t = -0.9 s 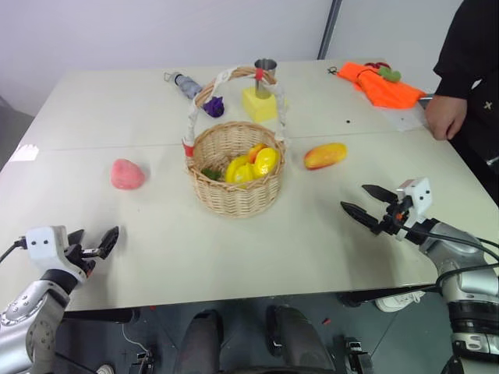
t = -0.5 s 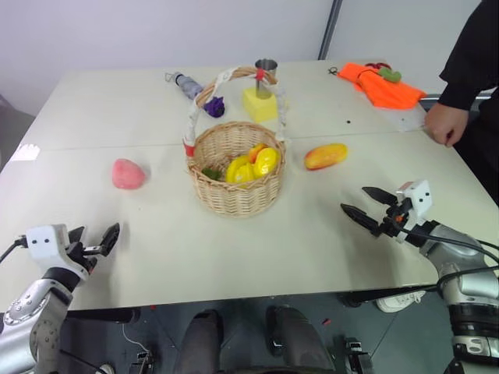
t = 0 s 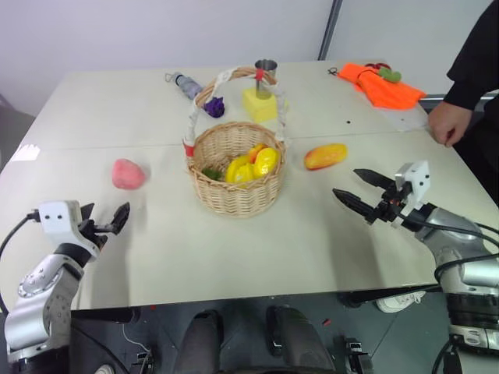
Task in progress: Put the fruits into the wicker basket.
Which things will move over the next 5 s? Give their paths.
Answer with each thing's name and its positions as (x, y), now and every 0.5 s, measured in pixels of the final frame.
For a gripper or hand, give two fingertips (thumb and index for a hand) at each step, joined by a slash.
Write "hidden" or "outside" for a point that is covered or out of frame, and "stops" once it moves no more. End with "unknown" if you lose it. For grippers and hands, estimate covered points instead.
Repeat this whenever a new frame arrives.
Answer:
pink peach: (127, 175) (127, 175) (163, 168) (199, 161) (227, 151) (208, 171) (208, 171) (204, 172) (205, 170) stops
red-yellow mango: (325, 156) (325, 156) (325, 156) (325, 156) (325, 156) (322, 155) (322, 155) (323, 163) (237, 147) (225, 151) (222, 151)
left gripper: (94, 203)/(129, 202) (111, 162)/(144, 164) (147, 156)/(178, 163) (184, 150)/(211, 162) (212, 142)/(239, 159) (230, 178)/(249, 207) (238, 184)/(257, 216) (194, 176)/(217, 202) (174, 173)/(198, 197) (172, 173)/(197, 198) (175, 168)/(200, 192)
right gripper: (332, 189)/(353, 170) (292, 207)/(301, 170) (291, 201)/(301, 164) (290, 195)/(302, 158) (291, 191)/(304, 154) (313, 169)/(332, 142) (315, 166)/(324, 143) (318, 173)/(325, 153) (233, 160)/(244, 136) (235, 155)/(256, 118) (254, 131)/(276, 116)
human hand: (448, 146)/(441, 143) (445, 145)/(438, 143) (445, 145)/(438, 142) (444, 145)/(437, 142) (445, 146)/(438, 143) (442, 144)/(435, 141) (442, 144)/(435, 141) (439, 142)/(431, 139) (438, 142)/(430, 139) (440, 143)/(432, 140) (443, 144)/(435, 140)

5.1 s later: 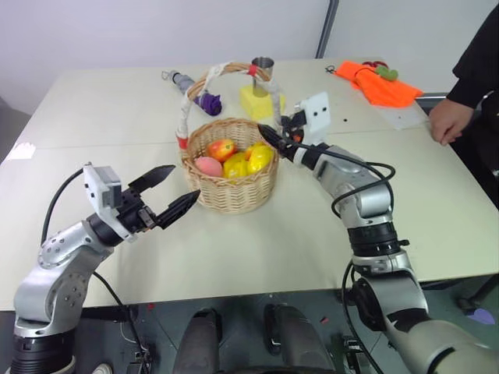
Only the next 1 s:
pink peach: (207, 169) (261, 152) (329, 129)
red-yellow mango: (221, 150) (282, 138) (359, 122)
wicker basket: (230, 153) (289, 141) (363, 126)
yellow bell pepper: (236, 168) (288, 157) (353, 143)
glossy yellow fruit: (260, 159) (313, 152) (380, 143)
left gripper: (175, 166)/(200, 190) (185, 165)/(209, 190) (194, 162)/(218, 188)
right gripper: (257, 125)/(279, 117) (327, 111)/(337, 107) (402, 101)/(407, 95)

